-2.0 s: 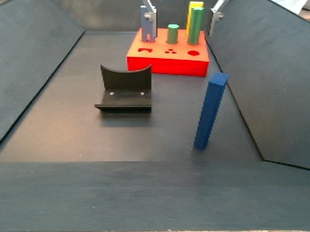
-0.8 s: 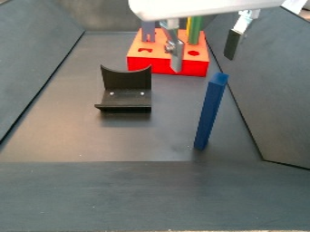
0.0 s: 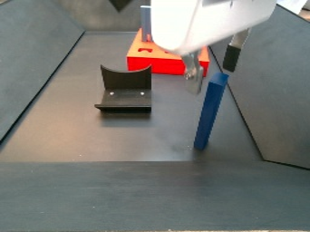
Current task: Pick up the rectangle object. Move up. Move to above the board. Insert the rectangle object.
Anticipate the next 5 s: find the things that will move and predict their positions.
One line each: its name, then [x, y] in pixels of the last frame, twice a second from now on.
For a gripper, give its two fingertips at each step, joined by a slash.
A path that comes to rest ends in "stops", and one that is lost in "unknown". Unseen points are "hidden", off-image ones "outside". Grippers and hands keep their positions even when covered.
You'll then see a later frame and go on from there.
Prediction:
dark blue rectangular block: [210, 112] [210, 112] [210, 111] [211, 110] [213, 103] [216, 89] [217, 57] [212, 24] [199, 5] [190, 2] hidden
gripper: [195, 90]/[226, 71] [201, 104]/[227, 83] [211, 108]/[224, 93] [212, 103]/[222, 92] [216, 98]/[226, 87] [222, 77]/[232, 66] [223, 37]/[234, 27] outside outside outside outside

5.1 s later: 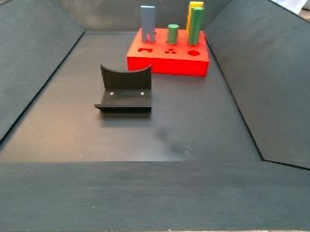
dark blue rectangular block: hidden hidden hidden [155, 0] [149, 3] [148, 6] [151, 10] [152, 12] [148, 12] [147, 16] [147, 22]
gripper: outside outside outside outside outside outside outside outside outside [141, 1]/[152, 2] [142, 11]/[153, 12]

